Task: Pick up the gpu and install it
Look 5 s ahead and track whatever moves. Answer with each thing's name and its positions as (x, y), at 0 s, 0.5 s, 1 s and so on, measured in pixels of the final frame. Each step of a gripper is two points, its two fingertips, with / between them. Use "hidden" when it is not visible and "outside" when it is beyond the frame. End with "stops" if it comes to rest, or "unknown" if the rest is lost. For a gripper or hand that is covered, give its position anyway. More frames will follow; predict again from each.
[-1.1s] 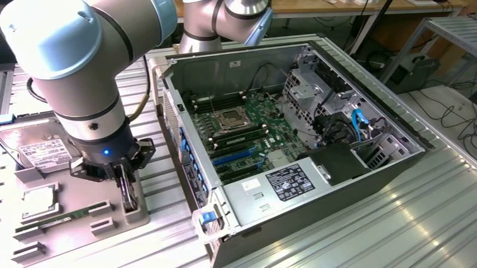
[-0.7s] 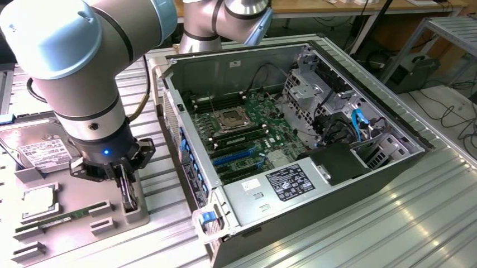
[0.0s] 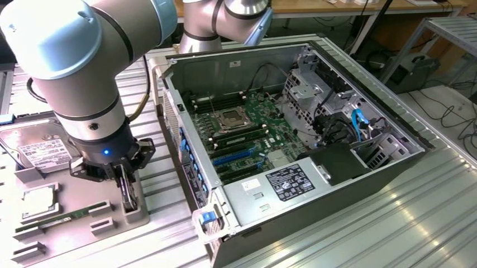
graphics card: (127, 185) (126, 184) (125, 183) (124, 180) (122, 177) (120, 174) (118, 169) (114, 162) (112, 157) (110, 151) (108, 146)
gripper: (130, 181)/(120, 184) (130, 181)/(120, 184) (129, 179)/(119, 182) (128, 176)/(118, 179) (127, 173)/(117, 176) (126, 170)/(115, 173) (124, 166)/(113, 169) (123, 161)/(111, 164) (121, 156)/(109, 159) (119, 150)/(107, 153) (117, 145)/(105, 148)

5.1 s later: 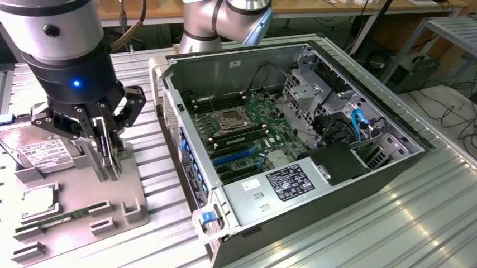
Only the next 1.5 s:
graphics card: (107, 145) (106, 143) (104, 138) (101, 128)
gripper: (117, 144)/(104, 147) (116, 144)/(104, 147) (114, 139)/(101, 142) (111, 129)/(97, 132)

